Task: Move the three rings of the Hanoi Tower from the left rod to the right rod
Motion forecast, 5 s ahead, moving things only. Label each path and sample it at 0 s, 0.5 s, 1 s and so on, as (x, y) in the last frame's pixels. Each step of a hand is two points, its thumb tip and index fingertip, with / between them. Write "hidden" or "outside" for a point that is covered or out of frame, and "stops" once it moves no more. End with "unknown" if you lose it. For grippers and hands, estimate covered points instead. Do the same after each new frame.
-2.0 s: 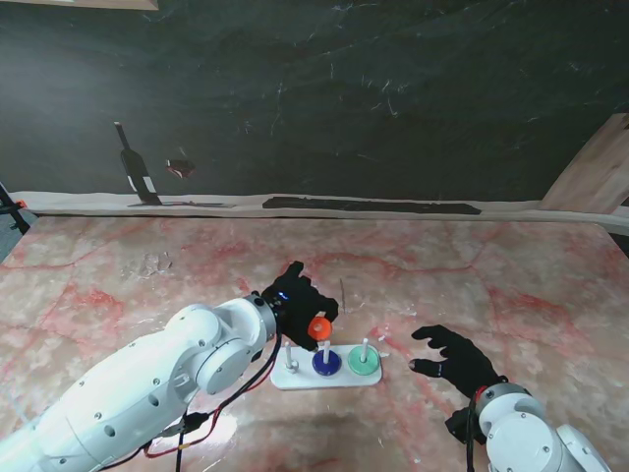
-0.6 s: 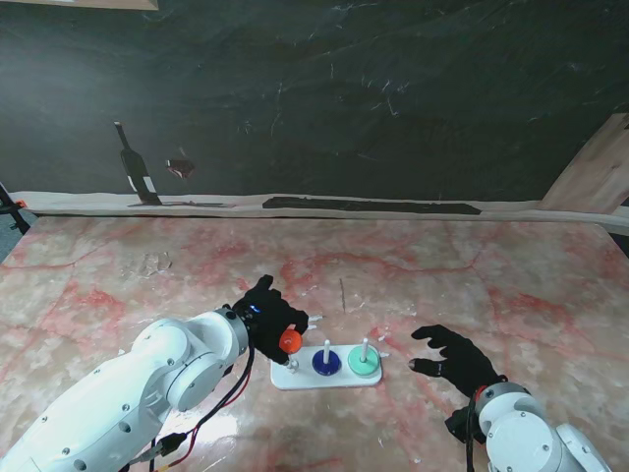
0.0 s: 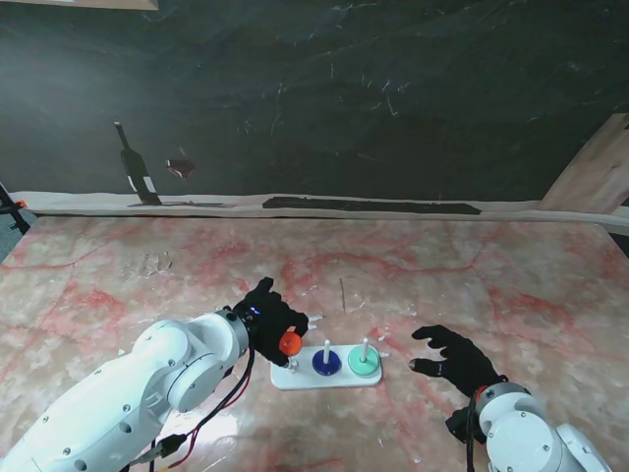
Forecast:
orange ring: (290, 343) (290, 344) (288, 345) (288, 344) (287, 343) (288, 342) (286, 344) (285, 348) (286, 353) (287, 364) (287, 364)
left black-gloved robot hand: (287, 365)/(300, 332) (287, 366)/(300, 334) (284, 367)/(298, 335) (286, 366)/(298, 335) (286, 364)/(297, 333) (287, 364)/(298, 332) (285, 366)/(296, 334) (284, 371)/(295, 338) (283, 371)/(293, 337) (284, 370)/(295, 326) (306, 377)/(319, 326)

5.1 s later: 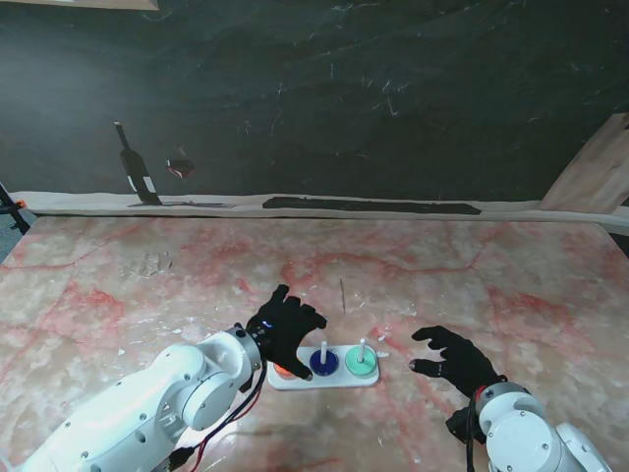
left black-gloved robot hand: (310, 378)/(323, 325) (321, 384)/(339, 332) (321, 385)/(342, 342) (321, 383)/(341, 342) (318, 382)/(332, 337) (319, 383)/(330, 340) (321, 385)/(331, 343) (325, 383)/(332, 343) stops

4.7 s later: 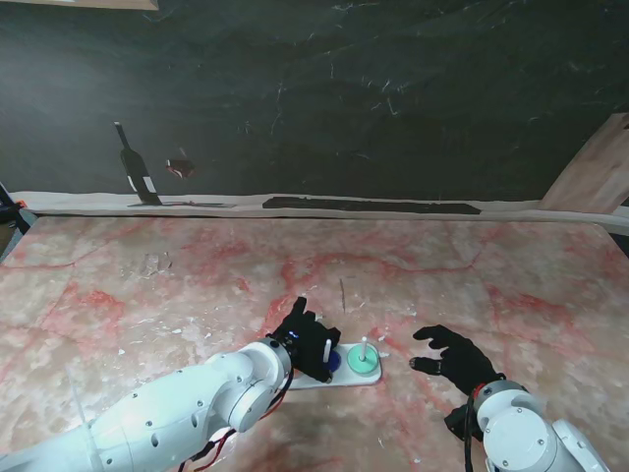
dark blue ring: (327, 361) (326, 361) (323, 361) (321, 360) (321, 356) (322, 352) (322, 347) (323, 342) (325, 338) (332, 336) (343, 335)
left black-gloved robot hand: (329, 381)/(334, 343) (325, 379)/(332, 344) (320, 378)/(330, 345) (316, 377)/(327, 345) (316, 373)/(328, 342) (316, 369)/(329, 338) (317, 364)/(331, 333) (318, 359)/(332, 327) (319, 355)/(334, 323) (325, 355)/(340, 322) (336, 353)/(352, 320)

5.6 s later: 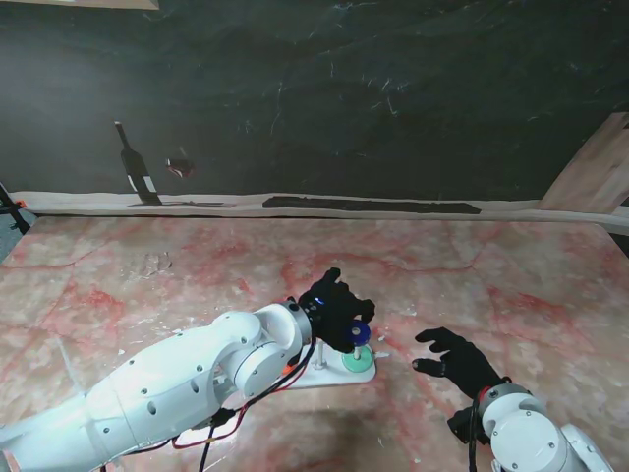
dark blue ring: (357, 332) (358, 332) (360, 330) (359, 328) (359, 327) (359, 327) (356, 331) (357, 332) (358, 336) (358, 339) (357, 350)

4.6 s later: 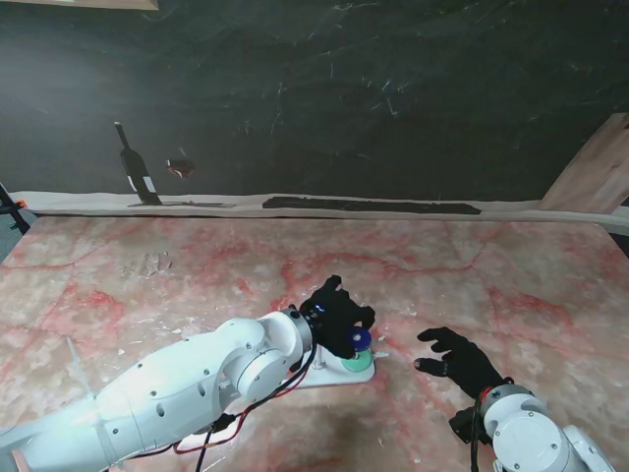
dark blue ring: (358, 339) (357, 353) stops
left black-gloved robot hand: (352, 357)/(367, 325) (350, 360)/(369, 326) (344, 362)/(359, 317) (303, 368)/(307, 317) (288, 379)/(289, 330) (287, 383)/(287, 340) (289, 382)/(289, 341) (289, 381)/(289, 342) (289, 380)/(290, 342) (287, 378)/(290, 342) (283, 378)/(289, 342)

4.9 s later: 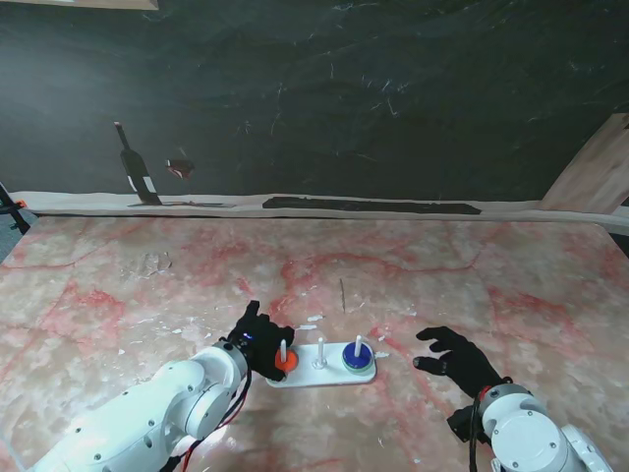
orange ring: (286, 361) (287, 361) (286, 361) (287, 361) (289, 361) (288, 362) (287, 363) (286, 361) (285, 354) (286, 347) (286, 341)
left black-gloved robot hand: (283, 378)/(289, 342) (285, 378)/(291, 342) (283, 377)/(290, 343) (283, 377)/(291, 345) (285, 378)/(295, 348) (285, 378)/(296, 349) (284, 380)/(295, 350) (282, 378)/(294, 348) (281, 370)/(294, 342) (282, 364)/(295, 335) (281, 359)/(295, 330)

